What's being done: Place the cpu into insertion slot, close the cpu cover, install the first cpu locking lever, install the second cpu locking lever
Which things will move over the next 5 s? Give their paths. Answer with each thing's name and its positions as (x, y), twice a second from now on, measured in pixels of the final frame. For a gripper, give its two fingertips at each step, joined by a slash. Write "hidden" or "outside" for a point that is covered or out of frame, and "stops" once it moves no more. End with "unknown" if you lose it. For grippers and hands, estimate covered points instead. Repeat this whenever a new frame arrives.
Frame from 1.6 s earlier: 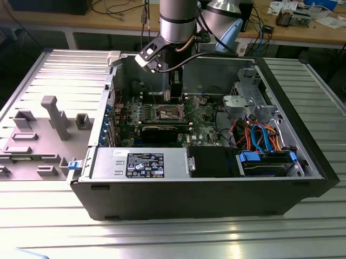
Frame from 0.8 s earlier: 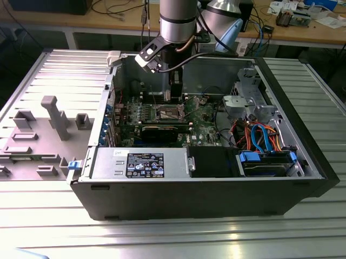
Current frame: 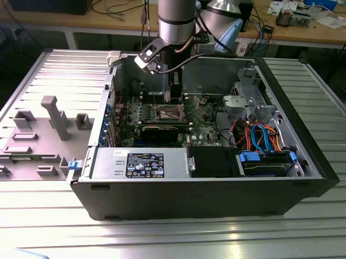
silver CPU chip: (174, 96) (173, 97) (173, 99) (172, 100) (172, 101) (171, 103) (171, 105) stops
gripper: (174, 103)/(173, 92) (174, 103)/(173, 93) (173, 104)/(172, 94) (172, 106)/(171, 95) (171, 107)/(171, 97) (172, 109)/(171, 98) (171, 110)/(170, 100) stops

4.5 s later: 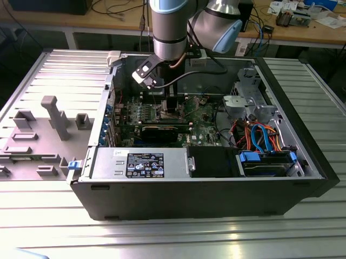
gripper: (171, 112)/(170, 101) (171, 113)/(170, 102) (170, 115)/(169, 104) (170, 116)/(169, 106) (170, 117)/(169, 107) stops

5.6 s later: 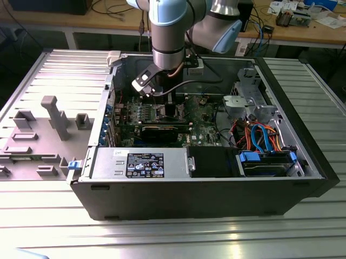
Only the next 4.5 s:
gripper: (170, 119)/(169, 109) (170, 119)/(169, 107) (170, 116)/(169, 105) (170, 113)/(169, 105) (170, 111)/(170, 108) stops

